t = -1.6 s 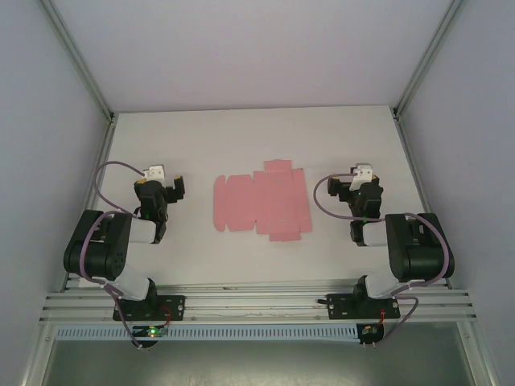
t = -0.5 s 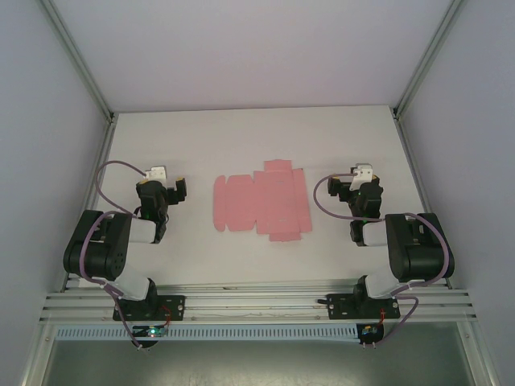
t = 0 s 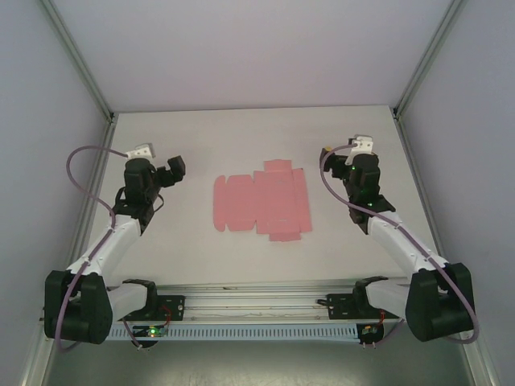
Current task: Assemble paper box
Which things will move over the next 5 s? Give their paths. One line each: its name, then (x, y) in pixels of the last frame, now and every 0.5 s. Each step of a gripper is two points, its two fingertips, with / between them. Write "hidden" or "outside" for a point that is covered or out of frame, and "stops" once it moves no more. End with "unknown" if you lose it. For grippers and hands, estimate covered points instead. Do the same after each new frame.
pink paper box: (264, 201) (264, 200) (264, 199) (264, 198) (265, 197) (266, 194) (266, 193) (267, 189) (270, 174) (272, 168) (271, 169)
robot's left gripper: (149, 164)/(176, 157) (191, 193)/(216, 186) (199, 198)/(224, 192) (210, 201)/(232, 194) (216, 199)/(237, 191) (233, 187)/(248, 181) (237, 185)/(242, 183) (239, 182)/(240, 182) (242, 169)/(242, 170) (233, 170)/(233, 171) (228, 174)/(228, 174)
robot's right gripper: (328, 147)/(358, 150) (282, 186)/(299, 186) (289, 190)/(302, 193) (290, 187)/(302, 191) (290, 188)/(301, 191) (290, 188)/(301, 191) (290, 188)/(300, 191) (295, 185)/(310, 188) (318, 184)/(338, 185) (313, 185)/(326, 179) (314, 180)/(316, 178)

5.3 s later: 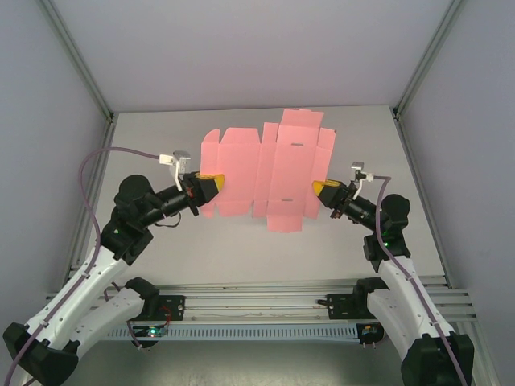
pink paper box: (269, 170) (262, 197) (253, 208) (254, 220) (253, 215) (253, 219) (255, 220) (255, 216) (250, 205) (244, 197) (246, 199)
robot's left gripper: (221, 174)/(221, 175) (195, 202)/(218, 201) (173, 204)/(201, 200) (176, 194)/(205, 192) (218, 177)/(234, 178) (226, 176)/(233, 176) (233, 182)/(237, 181) (241, 177)/(245, 176) (245, 161)/(246, 159) (246, 159)/(248, 156) (202, 183)/(226, 176)
robot's right gripper: (315, 182)/(315, 182) (300, 200)/(300, 200) (286, 191)/(286, 191) (270, 186)/(270, 185) (263, 179)/(263, 178) (262, 182)/(262, 182) (263, 183)/(263, 182) (269, 183)/(269, 183) (267, 175)/(267, 175) (269, 173)/(269, 173) (272, 173)/(272, 173)

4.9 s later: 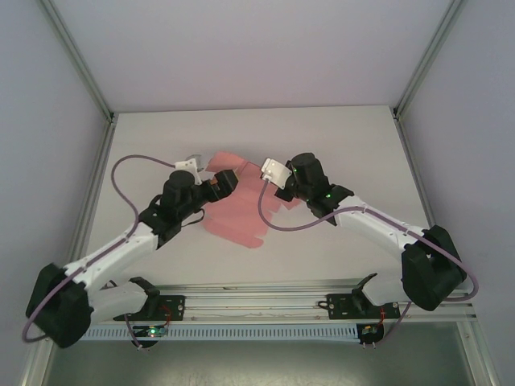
pink paper box: (245, 199) (246, 200) (246, 201) (246, 202) (245, 203) (252, 207) (252, 208) (253, 209) (257, 213) (260, 215) (261, 214)
robot's left gripper: (213, 179)/(234, 172) (170, 201)/(197, 191) (169, 197)/(196, 187) (182, 188)/(209, 181) (199, 186)/(224, 184) (199, 192)/(227, 190) (201, 191)/(230, 189) (193, 191)/(223, 188) (175, 203)/(204, 197) (164, 204)/(192, 194) (171, 193)/(196, 183)
robot's right gripper: (271, 172)/(271, 172) (273, 174)/(273, 174) (271, 176)/(271, 176) (271, 176)/(271, 176) (270, 178)/(270, 178) (272, 182)/(272, 182) (273, 182)/(273, 182) (271, 178)/(271, 178) (264, 181)/(264, 181) (266, 185)/(266, 185) (263, 182)/(263, 182)

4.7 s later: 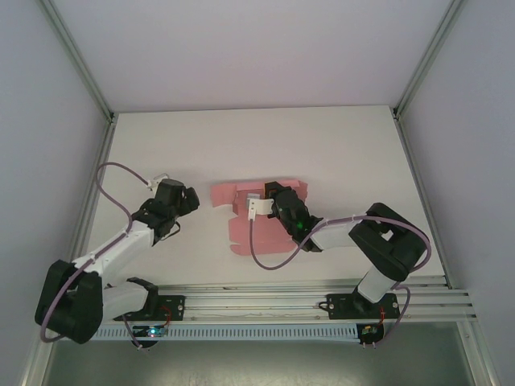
robot's left gripper: (163, 203)/(189, 192) (183, 190)/(208, 183) (202, 185)/(220, 184) (221, 196)/(234, 199) (229, 203)/(239, 207) (230, 200)/(240, 205) (236, 200)/(247, 205) (237, 195)/(249, 201) (241, 193)/(251, 198) (243, 188)/(244, 188) (241, 188)/(243, 189)

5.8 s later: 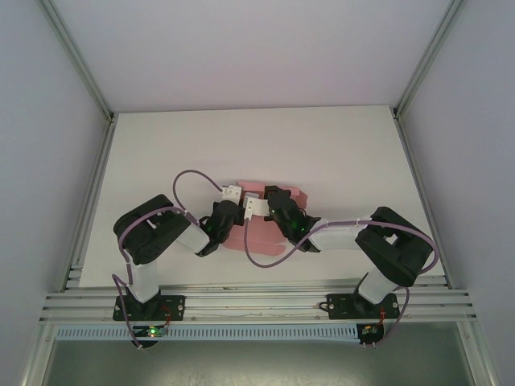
pink paper box: (261, 217) (261, 218) (261, 220) (260, 221) (260, 221) (260, 221) (262, 221) (263, 221) (262, 222) (259, 223) (246, 223)
robot's left gripper: (238, 196)/(238, 196) (230, 197)/(241, 199) (231, 193)/(244, 196) (234, 195)/(240, 196) (236, 195)/(236, 195) (234, 197)/(239, 197) (229, 199)/(244, 203) (229, 197)/(244, 200) (235, 194)/(244, 195) (239, 195)/(240, 195) (225, 190)/(226, 190)
robot's right gripper: (265, 188)/(265, 188) (265, 188)/(265, 188) (267, 189)/(267, 189) (267, 190)/(267, 190) (265, 190)/(265, 189) (266, 190)/(266, 190) (271, 190)/(271, 190) (271, 190)/(271, 189) (269, 192)/(269, 191) (267, 191)/(267, 191) (263, 197)/(281, 171)

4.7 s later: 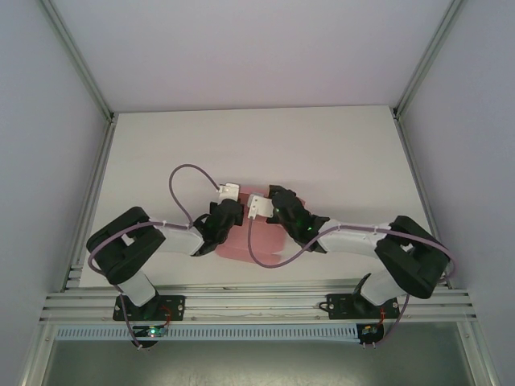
pink paper box: (256, 224) (240, 223) (236, 223) (235, 225) (233, 225) (231, 223) (230, 223) stops
robot's left gripper: (235, 196)/(236, 196) (216, 195)/(217, 195) (209, 195)/(210, 195) (210, 197)/(211, 197) (207, 199)/(208, 199) (203, 199)/(204, 199) stops
robot's right gripper: (265, 195)/(268, 188) (274, 183)/(300, 160) (269, 186)/(295, 165) (260, 189)/(284, 169) (248, 184)/(276, 169) (258, 185)/(287, 174) (266, 208)/(292, 192) (271, 210)/(297, 195) (262, 208)/(287, 191) (249, 209)/(271, 190) (248, 206)/(271, 188)

